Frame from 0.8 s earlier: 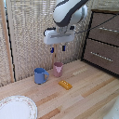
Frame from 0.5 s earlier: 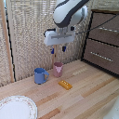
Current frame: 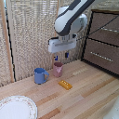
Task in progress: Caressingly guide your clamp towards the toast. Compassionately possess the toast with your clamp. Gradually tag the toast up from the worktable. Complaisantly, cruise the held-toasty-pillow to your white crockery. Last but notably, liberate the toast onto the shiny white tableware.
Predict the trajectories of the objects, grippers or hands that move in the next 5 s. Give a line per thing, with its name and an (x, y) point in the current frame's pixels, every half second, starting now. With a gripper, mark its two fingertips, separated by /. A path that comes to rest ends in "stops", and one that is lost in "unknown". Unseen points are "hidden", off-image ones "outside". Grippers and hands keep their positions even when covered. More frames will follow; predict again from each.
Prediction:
orange toy bread: (65, 85) (65, 85) (65, 85) (65, 85) (65, 85) (67, 85) (68, 79) (65, 68) (55, 65) (41, 73) (27, 82)
gripper: (67, 57)/(57, 59) (69, 64)/(60, 66) (71, 72)/(62, 75) (71, 78)/(62, 81) (72, 83)/(63, 86) (72, 85)/(65, 87) (73, 78)/(67, 80) (69, 66)/(62, 68) (59, 63)/(52, 65) (46, 65)/(38, 67) (30, 73)/(20, 75)

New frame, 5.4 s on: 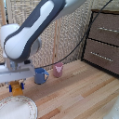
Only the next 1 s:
orange toy bread: (16, 89) (15, 105) (15, 111)
gripper: (20, 87)/(9, 89) (17, 106)/(6, 110) (16, 115)/outside

